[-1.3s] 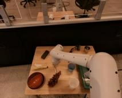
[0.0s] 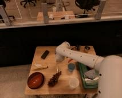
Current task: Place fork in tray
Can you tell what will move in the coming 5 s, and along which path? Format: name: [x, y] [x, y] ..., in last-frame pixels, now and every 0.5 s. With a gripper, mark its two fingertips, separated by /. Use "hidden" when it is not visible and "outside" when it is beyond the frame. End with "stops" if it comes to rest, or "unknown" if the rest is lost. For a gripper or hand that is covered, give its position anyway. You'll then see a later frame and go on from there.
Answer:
metal fork: [58, 68] [59, 65] [64, 64] [71, 65] [77, 66] [78, 67] [82, 69] [87, 71] [89, 75] [92, 77] [95, 76]
robot's right gripper: [57, 63]/[57, 63] [59, 60]/[58, 60] [62, 57]/[61, 57] [70, 60]/[69, 60] [76, 61]/[76, 61] [76, 61]/[76, 61] [80, 62]/[79, 63] [84, 66]/[83, 66] [87, 70]/[87, 70] [90, 73]/[90, 73] [93, 71]/[93, 71]

